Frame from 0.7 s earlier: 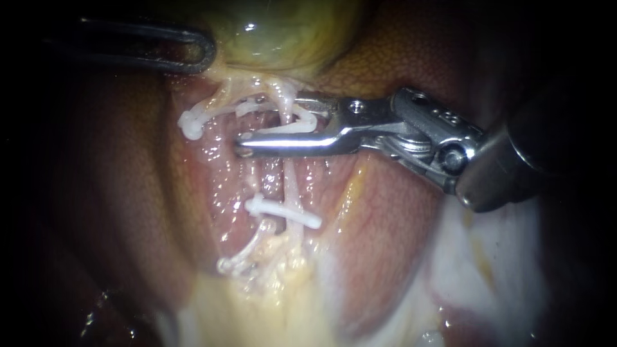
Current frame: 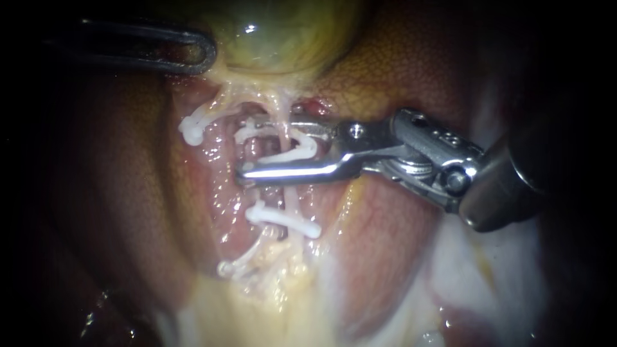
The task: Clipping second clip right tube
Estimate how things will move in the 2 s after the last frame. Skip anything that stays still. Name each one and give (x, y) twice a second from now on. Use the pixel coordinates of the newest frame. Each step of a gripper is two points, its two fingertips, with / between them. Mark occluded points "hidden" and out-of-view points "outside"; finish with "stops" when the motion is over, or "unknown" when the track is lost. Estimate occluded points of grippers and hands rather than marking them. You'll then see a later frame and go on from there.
white V-shaped surgical clip: (279, 144) (274, 193) (269, 225) (265, 226) (264, 220)
white closed surgical clip: (283, 220) (276, 226) (272, 233) (273, 238) (274, 238)
right gripper: (237, 176)/(240, 123) (235, 230)/(233, 172) (231, 260)/(225, 210) (224, 249)/(219, 222) (221, 235)/(217, 222)

